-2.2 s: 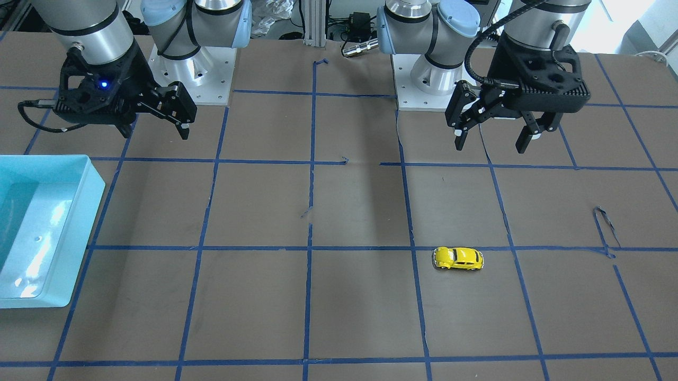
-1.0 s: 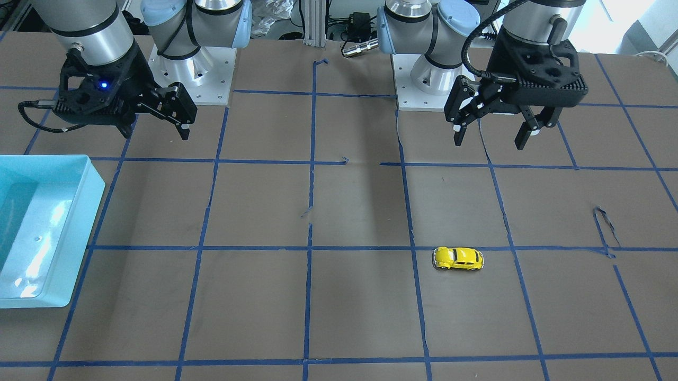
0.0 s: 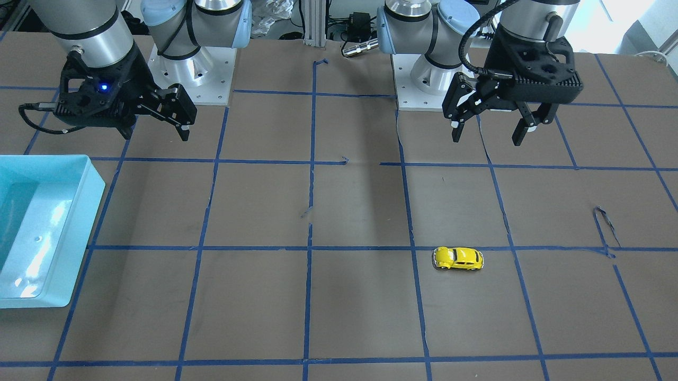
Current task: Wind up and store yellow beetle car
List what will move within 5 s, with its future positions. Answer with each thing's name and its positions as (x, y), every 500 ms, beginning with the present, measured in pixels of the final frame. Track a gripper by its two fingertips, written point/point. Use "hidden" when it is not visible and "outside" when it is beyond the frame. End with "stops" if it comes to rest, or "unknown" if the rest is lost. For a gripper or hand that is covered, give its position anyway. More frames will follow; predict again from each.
robot's left gripper: (512, 143)/(456, 140) (508, 144)/(454, 141) (508, 144)/(454, 141) (505, 145)/(452, 142) (492, 162)/(440, 151) (486, 188)/(444, 159) (497, 222)/(471, 184) (489, 262)/(483, 223) (479, 274)/(477, 237) (472, 272)/(468, 239) (467, 272)/(463, 244)

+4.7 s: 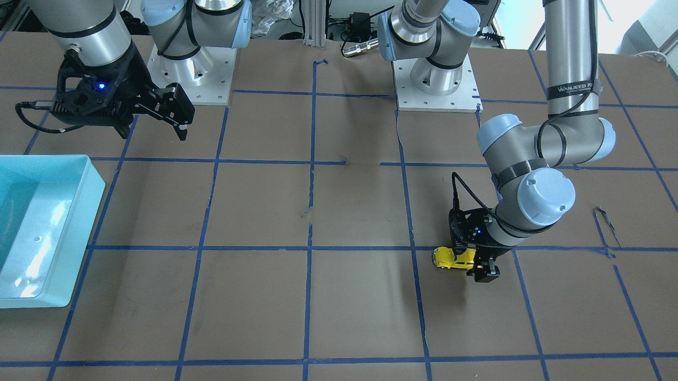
yellow beetle toy car: (458, 258) (458, 259) (459, 260) (464, 260) (473, 260) (485, 259) (498, 258) (503, 257) (447, 254) (346, 249) (245, 244)
robot's left gripper: (470, 273)/(466, 240) (466, 272)/(462, 246) (465, 270)/(462, 252) (467, 270)/(464, 252) (477, 270)/(474, 252) (491, 269)/(488, 252) (504, 267)/(501, 250) (512, 266)/(508, 249) (518, 274)/(510, 239) stops

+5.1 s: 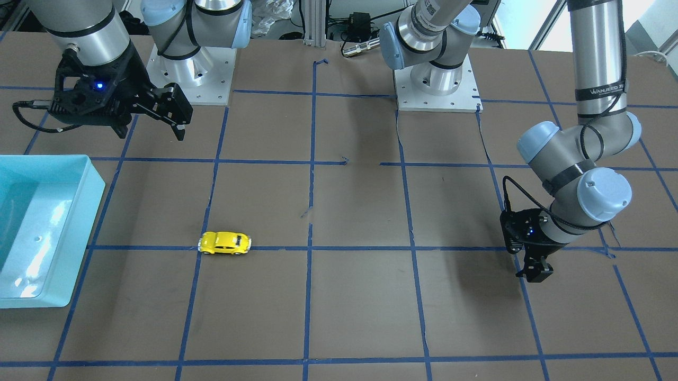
yellow beetle toy car: (225, 243) (177, 241) (132, 239) (132, 239) (132, 239) (132, 239) (130, 234) (127, 229) (124, 224) (76, 221) (28, 218)
robot's left gripper: (519, 274)/(510, 239) (519, 274)/(510, 239) (520, 274)/(509, 239) (527, 269)/(499, 237) (495, 243)/(455, 216) (502, 190)/(451, 169) (513, 150)/(457, 138) (523, 162)/(464, 152) (527, 159)/(467, 149) stops
robot's right gripper: (180, 136)/(127, 134) (174, 141)/(120, 146) (159, 157)/(112, 183) (149, 187)/(115, 220) (139, 209)/(112, 241) (143, 218)/(122, 251) (147, 224)/(129, 255) (141, 233)/(130, 251) (134, 215)/(123, 235) (55, 186)/(40, 209) (6, 195)/outside

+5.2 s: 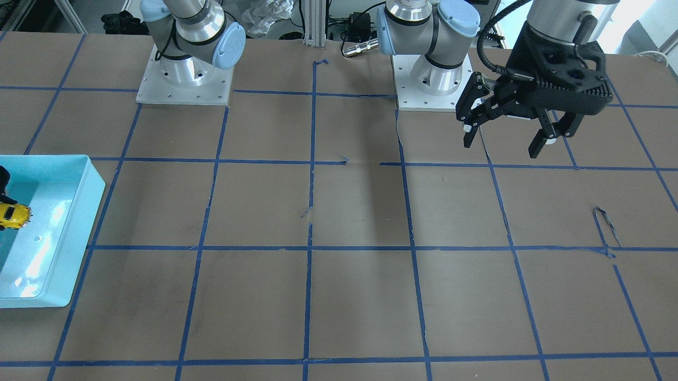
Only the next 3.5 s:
yellow beetle toy car: (4, 216) (20, 224) (32, 230) (34, 234) stops
robot's right gripper: (11, 204)/outside (33, 216)/(24, 236) (36, 215)/(24, 241) (7, 195)/outside (42, 145)/outside (99, 130)/(45, 134) (145, 129)/(92, 126) (173, 126)/(121, 122)

